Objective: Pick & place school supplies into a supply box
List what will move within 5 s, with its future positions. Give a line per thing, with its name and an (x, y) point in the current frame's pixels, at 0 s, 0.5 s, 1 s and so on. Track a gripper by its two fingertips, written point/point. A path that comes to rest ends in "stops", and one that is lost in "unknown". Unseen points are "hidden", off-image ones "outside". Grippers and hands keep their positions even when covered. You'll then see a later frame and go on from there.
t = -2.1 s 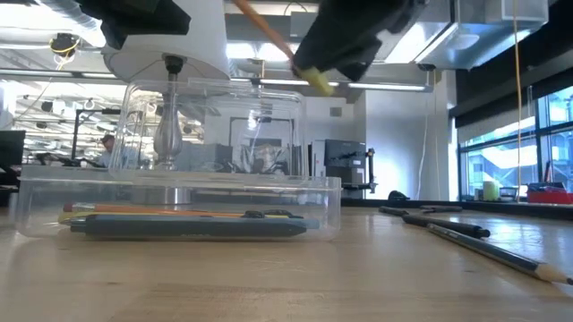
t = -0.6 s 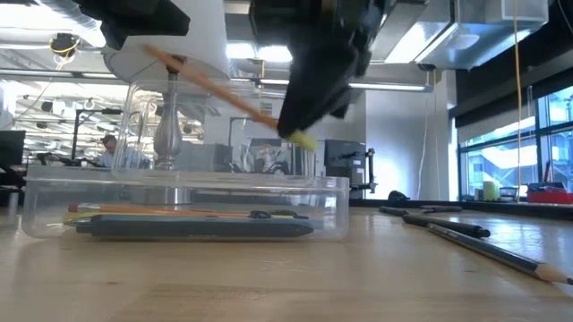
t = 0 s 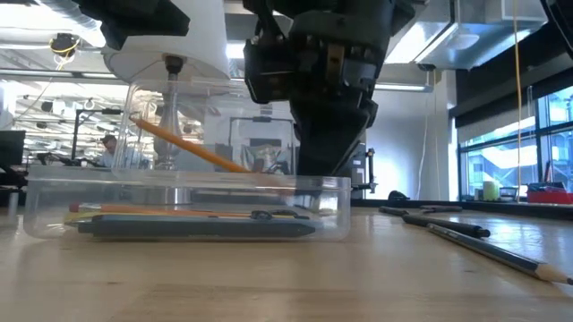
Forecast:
orange pencil with yellow eraser: (225, 162) (224, 162) (221, 180) (216, 207) stops
robot's right gripper: (301, 205)/(302, 207) (297, 205)/(298, 207) (298, 204)/(299, 207) (300, 198)/(301, 202) (339, 151)/(337, 157) (459, 156)/(453, 155) (459, 153)/(446, 144) (456, 141)/(454, 130) (445, 197)/(459, 197) (453, 238)/(469, 234) (465, 241)/(474, 237)

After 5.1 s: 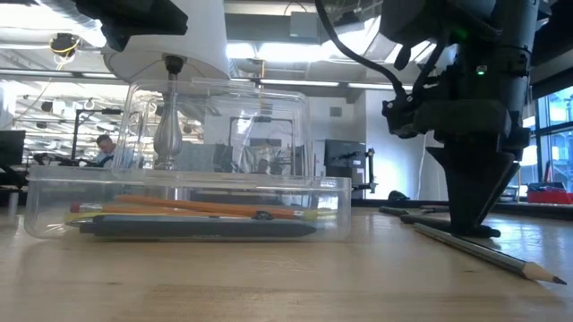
plain black pen: (449, 226) (460, 218) (427, 179) (320, 116) (245, 119) (241, 151) (240, 157) (234, 170) (219, 204) (216, 211) (217, 211)
robot's right gripper: (467, 241)/(475, 238) (474, 239)/(477, 238) (485, 194)/(485, 193) (327, 99)/(326, 103) (275, 157)/(275, 158) (275, 184)/(275, 183) (274, 183)/(274, 183) (275, 184)/(275, 184) (305, 173)/(304, 174) (445, 147)/(431, 146) (439, 165)/(412, 169)

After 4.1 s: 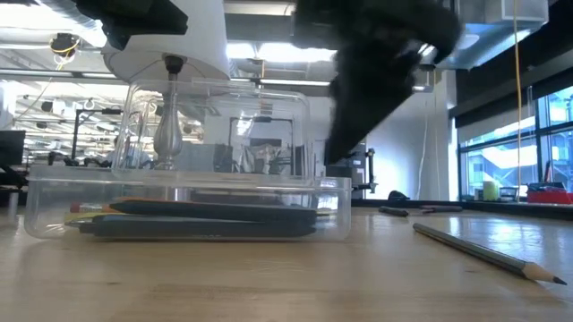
black and grey striped pencil: (487, 254) (487, 254) (487, 254) (487, 254) (487, 254) (487, 254) (482, 254) (473, 253) (464, 252) (389, 245) (343, 246)
robot's right gripper: (328, 162)/(325, 163) (444, 146)/(425, 145) (441, 164)/(413, 170) (433, 188)/(406, 189) (429, 206)/(404, 203) (434, 216)/(408, 212) (438, 249)/(411, 247) (446, 237)/(418, 238) (440, 250)/(415, 250) (440, 261)/(433, 261) (436, 275)/(426, 275)

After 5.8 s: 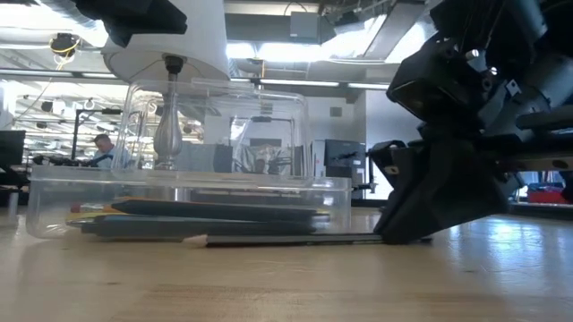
orange pencil with yellow eraser: (217, 207) (217, 207) (217, 207) (217, 207) (217, 207) (217, 207) (217, 207) (222, 206) (228, 206) stops
plain black pen: (219, 211) (219, 211) (219, 211) (219, 211) (219, 211) (219, 211) (219, 211) (225, 211) (231, 212) stops
black and grey striped pencil: (304, 240) (326, 246) (336, 247) (346, 248) (356, 250) (366, 214) (312, 110) (268, 131) (230, 186) (231, 195) (229, 205)
clear plastic supply box: (192, 170) (192, 170) (192, 170) (192, 170) (192, 170) (192, 170) (192, 170) (199, 170) (208, 171) stops
robot's right gripper: (432, 298)/(421, 293) (475, 313)/(460, 307) (460, 303)/(449, 298) (456, 300)/(448, 297) (467, 269)/(459, 267) (460, 232)/(453, 231) (379, 104)/(377, 106) (298, 145)/(297, 146) (285, 187)/(286, 188) (287, 189)/(288, 190) (286, 152)/(286, 155)

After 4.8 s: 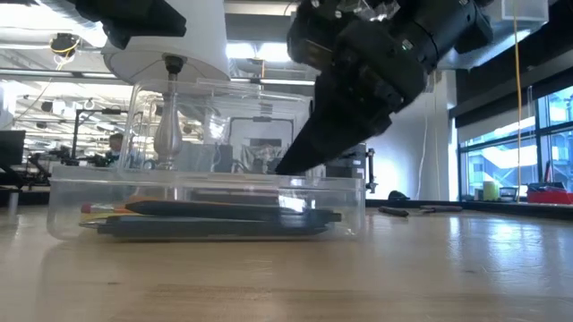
robot's right gripper: (279, 177)/(280, 178) (341, 74)/(333, 82) (422, 36)/(406, 46) (415, 66)/(423, 69) (380, 115)/(388, 117) (344, 139)/(352, 144) (366, 173)/(375, 177) (371, 175)/(379, 179) (375, 181)/(392, 183) (378, 212)/(396, 211) (387, 220)/(393, 219)

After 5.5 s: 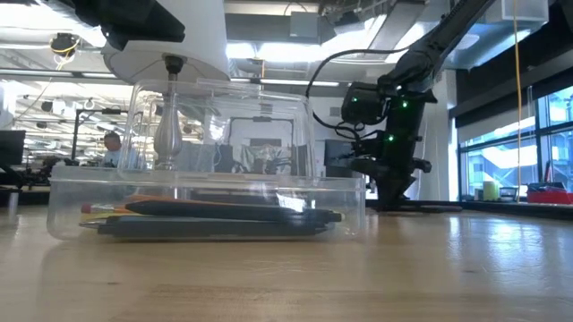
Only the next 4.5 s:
black pen with white logo: (399, 208) (392, 148) (356, 67) (303, 46) (267, 103) (247, 149) (246, 149) (245, 152) (225, 192) (219, 200)
robot's right gripper: (382, 212)/(386, 211) (361, 147)/(363, 147) (326, 52)/(327, 56) outside (214, 82)/(216, 86) (206, 119)/(208, 121) (206, 119)/(208, 121) (206, 118)/(208, 121) (208, 114)/(211, 119) (342, 63)/(336, 70)

